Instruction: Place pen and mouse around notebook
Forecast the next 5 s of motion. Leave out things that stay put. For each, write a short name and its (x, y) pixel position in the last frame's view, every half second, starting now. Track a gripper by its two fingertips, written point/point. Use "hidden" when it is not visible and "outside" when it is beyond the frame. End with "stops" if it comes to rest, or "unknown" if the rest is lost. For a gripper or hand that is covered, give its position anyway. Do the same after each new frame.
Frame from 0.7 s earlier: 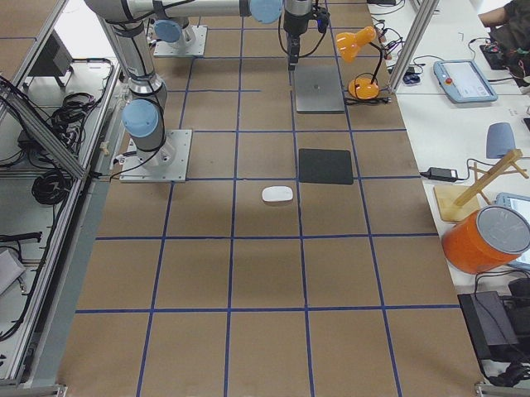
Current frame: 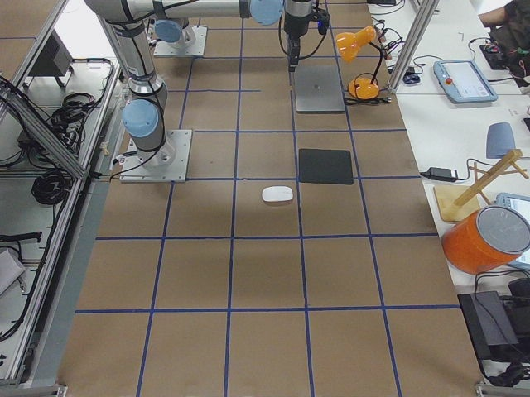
white computer mouse: (277, 194) (277, 194) (277, 194) (277, 194) (277, 194) (281, 192) (284, 190) (288, 188) (302, 176) (316, 164) (318, 162)
pink pen: hidden hidden hidden (268, 14) (268, 14) (268, 14) (268, 13) (268, 13) (273, 26) (278, 39) (276, 64)
right gripper: (291, 72)/(291, 66) (291, 94)/(292, 88) (287, 127)/(288, 120) (281, 165)/(282, 157) (277, 189)/(278, 180) (281, 191)/(282, 182) (286, 193)/(287, 184) (291, 195)/(291, 185) (306, 183)/(305, 173) (320, 172)/(319, 161) (322, 166)/(321, 155)
left gripper: outside outside outside outside outside outside outside (271, 15)/(271, 12) (276, 27)/(275, 24) (282, 38)/(279, 36) (281, 60)/(276, 59)

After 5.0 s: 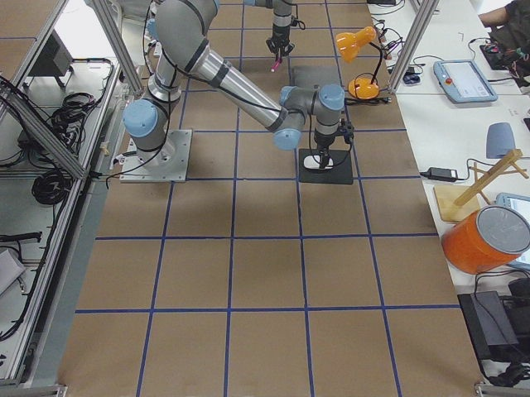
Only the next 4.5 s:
pink pen: (277, 63) (274, 76) (271, 87) stops
right gripper: (323, 168)/(322, 157) (303, 129)/(302, 120) (285, 94)/(285, 87) (289, 88)/(289, 81) (293, 82)/(293, 75) stops
left gripper: (281, 60)/(277, 58) (277, 71)/(273, 70) (274, 82)/(269, 81) outside outside outside outside outside outside outside

